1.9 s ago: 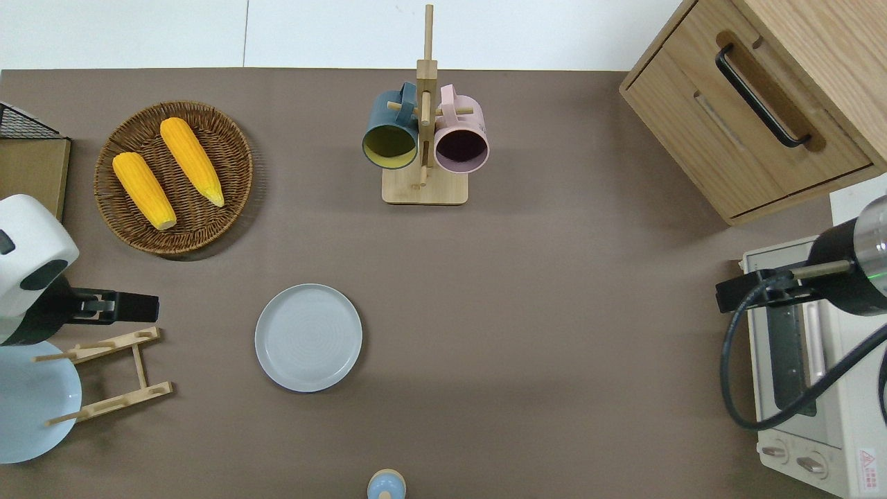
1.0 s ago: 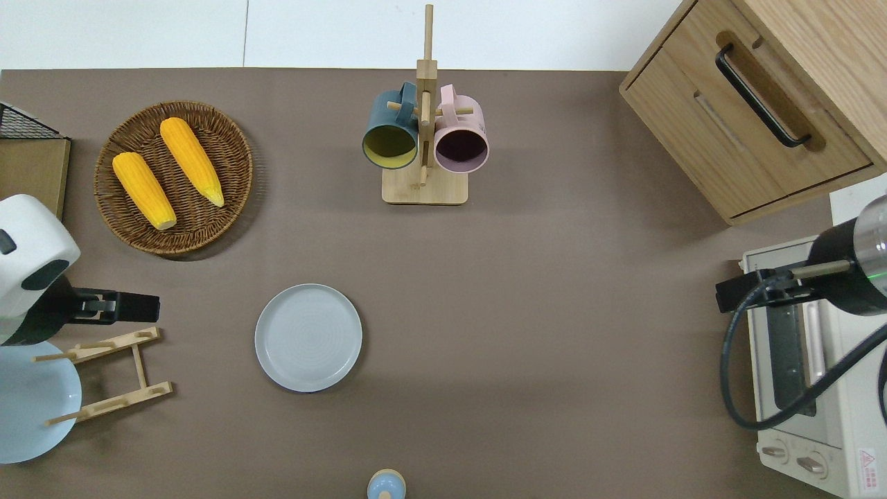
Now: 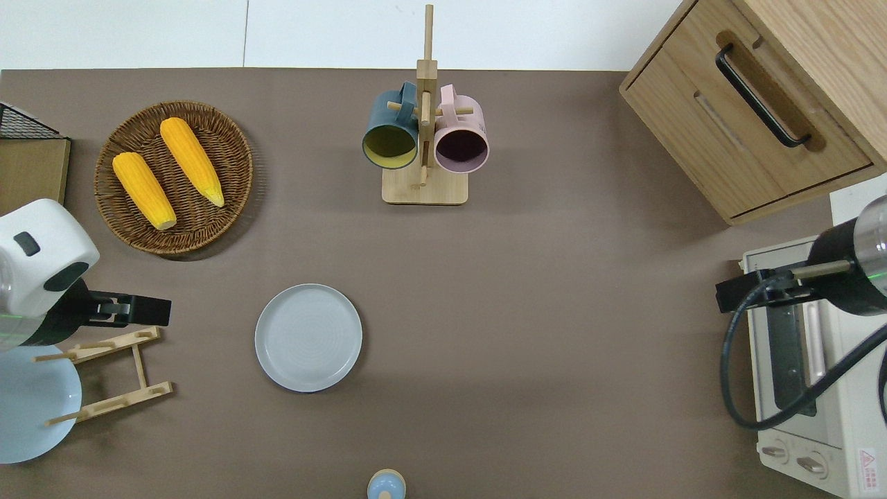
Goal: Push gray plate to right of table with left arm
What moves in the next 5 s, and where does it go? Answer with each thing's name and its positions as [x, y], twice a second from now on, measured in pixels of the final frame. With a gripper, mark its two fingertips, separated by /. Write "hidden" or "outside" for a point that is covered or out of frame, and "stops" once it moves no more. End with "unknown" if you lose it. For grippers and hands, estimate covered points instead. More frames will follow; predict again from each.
robot's left gripper: [166, 321]/[92, 319] [188, 327]/[117, 326] [204, 331]/[137, 330] [214, 332]/[150, 331] [237, 335]/[176, 337] [250, 342]/[192, 344] [273, 353]/[219, 355] [277, 361]/[226, 363] [282, 359]/[233, 360] [283, 357]/[235, 359] [274, 356]/[251, 357]

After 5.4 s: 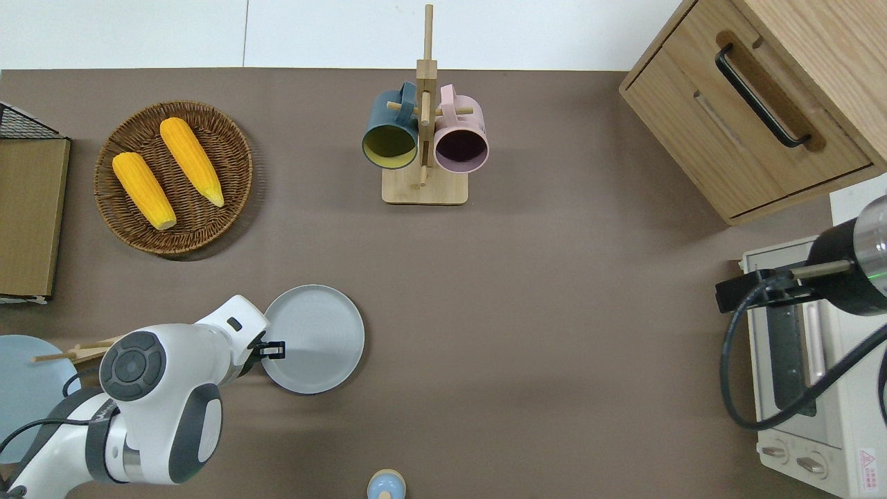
gray plate: [312, 338] [314, 340] [326, 340] [344, 338] [389, 339] [439, 340] [471, 336] [498, 336] [524, 337] [547, 341] [554, 341]
robot's left gripper: [266, 354]/[261, 354] [267, 351]/[265, 351] [270, 349]/[268, 349] [298, 346]/[297, 346] [343, 347]/[341, 348] [386, 350]/[385, 350] [428, 348]/[427, 349] [445, 345]/[444, 346] [476, 350]/[475, 350] [503, 357]/[502, 357] [515, 348]/[487, 355]

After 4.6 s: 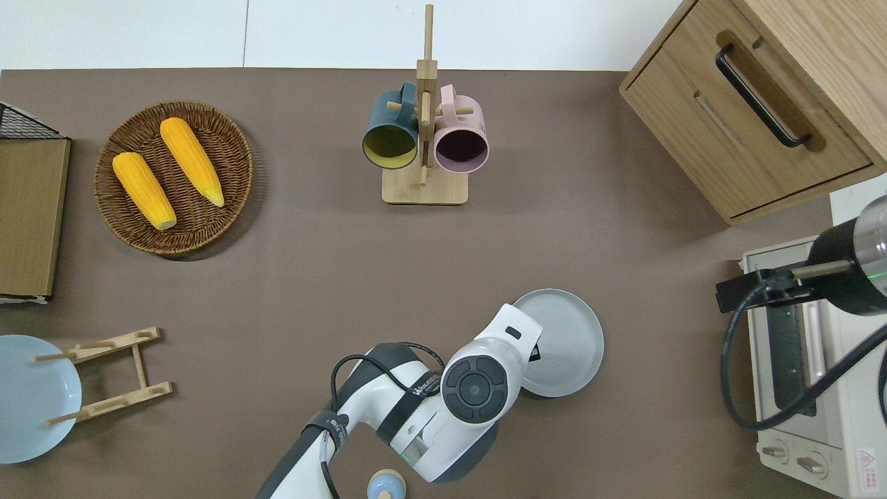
robot's left gripper: [504, 356]/[503, 356] [518, 346]/[483, 354] [522, 342]/[474, 354] [494, 338]/[445, 349] [445, 331]/[392, 339] [366, 331]/[307, 336] [295, 324]/[233, 329] [198, 332]/[133, 334] [149, 337]/[80, 337] [122, 333]/[51, 335] [101, 328]/[27, 332]

